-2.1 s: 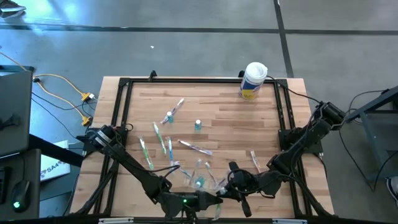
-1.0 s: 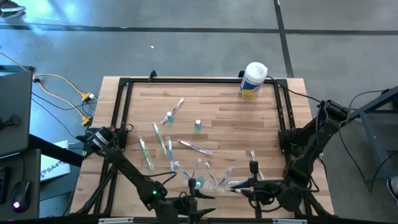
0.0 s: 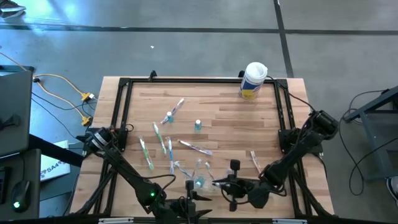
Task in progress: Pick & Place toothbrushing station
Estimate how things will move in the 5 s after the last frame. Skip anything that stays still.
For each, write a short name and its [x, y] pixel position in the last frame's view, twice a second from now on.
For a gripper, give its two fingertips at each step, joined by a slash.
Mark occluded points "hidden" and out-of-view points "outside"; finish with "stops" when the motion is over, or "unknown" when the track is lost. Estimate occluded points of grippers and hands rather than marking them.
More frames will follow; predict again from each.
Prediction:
wrapped green toothbrush: [216, 185] [215, 179] [217, 176] [216, 176] [216, 174] stops
robot's right gripper: [212, 182]/[212, 182] [215, 175]/[215, 175] [220, 176]/[220, 175] [220, 177]/[220, 177] [219, 183]/[220, 177] [219, 185]/[221, 174] [233, 202]/[231, 191] [254, 196]/[252, 185] [255, 184]/[256, 175] [253, 186]/[253, 177] [254, 186]/[254, 177]

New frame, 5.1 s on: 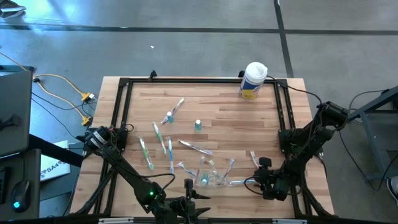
wrapped light blue toothbrush: [247, 182] [247, 179] [248, 196] [249, 213] [243, 208] [233, 207] [229, 208] [221, 203] stops
robot's left gripper: [211, 198]/[211, 208] [211, 199]/[211, 208] [211, 202]/[211, 212] [219, 204]/[219, 213] [227, 199]/[228, 207] [228, 202]/[228, 209] [227, 202]/[227, 209] [227, 201]/[227, 209] stops
robot's right gripper: [254, 185]/[254, 177] [255, 182]/[255, 181] [262, 191]/[262, 191] [258, 209]/[258, 208] [247, 198]/[247, 198] [236, 199]/[236, 199] [231, 199]/[231, 200] [224, 192]/[224, 192] [224, 192]/[224, 192] [224, 192]/[224, 192] [225, 196]/[225, 197]

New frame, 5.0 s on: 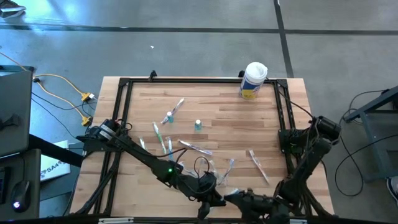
wrapped light blue toothbrush: [221, 200] [223, 200] [214, 193] [204, 187] [195, 180] [176, 153] [171, 158] [178, 181] [191, 186] [194, 180] [195, 180]
robot's left gripper: [226, 204]/[226, 206] [226, 204]/[226, 205] [216, 194]/[217, 197] [193, 188]/[194, 191] [195, 177]/[196, 179] [184, 154]/[185, 156] [169, 162]/[169, 164] [183, 189]/[183, 191] [194, 186]/[194, 188] [198, 183]/[198, 185] [198, 180]/[198, 183]
robot's right gripper: [225, 196]/[225, 197] [234, 204]/[233, 206] [240, 193]/[243, 187] [256, 208]/[259, 199] [260, 210]/[262, 200] [254, 193]/[256, 183] [255, 192]/[257, 182] [252, 189]/[255, 180] stops

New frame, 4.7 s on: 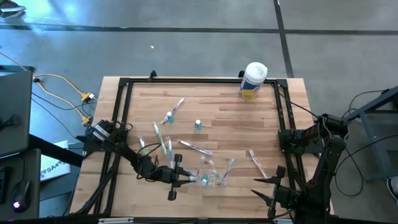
wrapped light blue toothbrush: [193, 179] [196, 180] [197, 179] [198, 175] [200, 176] [200, 176] [200, 175] [200, 173] stops
robot's left gripper: [196, 179]/[195, 181] [198, 183]/[198, 185] [199, 182]/[198, 186] [201, 175]/[200, 179] [204, 176]/[203, 180] [205, 173]/[205, 182] [204, 172]/[204, 181] [196, 170]/[198, 179] [200, 174]/[202, 184] [194, 180]/[198, 190] [188, 185]/[192, 195]
robot's right gripper: [251, 189]/[254, 180] [251, 189]/[254, 179] [251, 189]/[254, 179] [251, 189]/[254, 179] [251, 189]/[253, 179] [251, 189]/[253, 180] [251, 190]/[253, 180] [251, 190]/[253, 180] [251, 191]/[253, 182] [263, 172]/[267, 165] [270, 165]/[275, 159]

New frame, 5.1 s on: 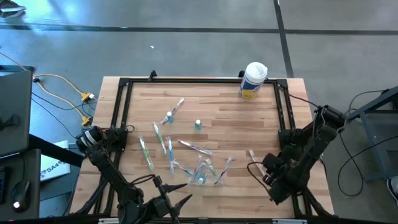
wrapped orange and white toothbrush: [259, 166] [259, 166] [259, 166] [259, 166] [259, 166] [259, 166] [258, 169] [257, 172] [255, 176] [246, 179] [235, 176]
robot's left gripper: [188, 185]/[192, 195] [188, 185]/[193, 195] [188, 185]/[193, 195] [188, 186]/[193, 196] [189, 186]/[193, 196] [189, 186]/[193, 196] [189, 186]/[193, 196] [189, 186]/[193, 196] [192, 193]/[195, 203] stops
robot's right gripper: [271, 162]/[276, 156] [274, 148]/[278, 142] [264, 159]/[269, 154] [258, 162]/[263, 157] [253, 163]/[259, 158] [255, 162]/[258, 159] [257, 160]/[258, 160] [254, 164]/[254, 164] [256, 177]/[256, 176] [246, 189]/[246, 189] [236, 176]/[236, 176]

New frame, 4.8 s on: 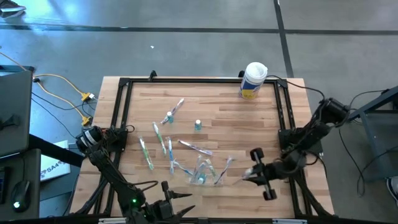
wrapped orange and white toothbrush: [243, 177] [223, 175] [221, 174] [218, 173] [217, 174] [214, 176] [212, 176] stops
robot's left gripper: [193, 195]/[195, 206] [193, 193]/[196, 204] [195, 194]/[197, 205] [197, 192]/[200, 202] [197, 192]/[200, 203] [198, 192]/[200, 203] [197, 192]/[200, 203] [196, 190]/[198, 201] [176, 183]/[175, 193] [149, 161]/[150, 169] [144, 161]/[141, 168]
robot's right gripper: [244, 179]/[243, 178] [226, 177]/[226, 176] [219, 174]/[219, 174] [217, 171]/[217, 170] [218, 175]/[218, 175] [218, 179]/[218, 178] [219, 186]/[218, 177] [225, 190]/[223, 180] [247, 208]/[242, 197] stops

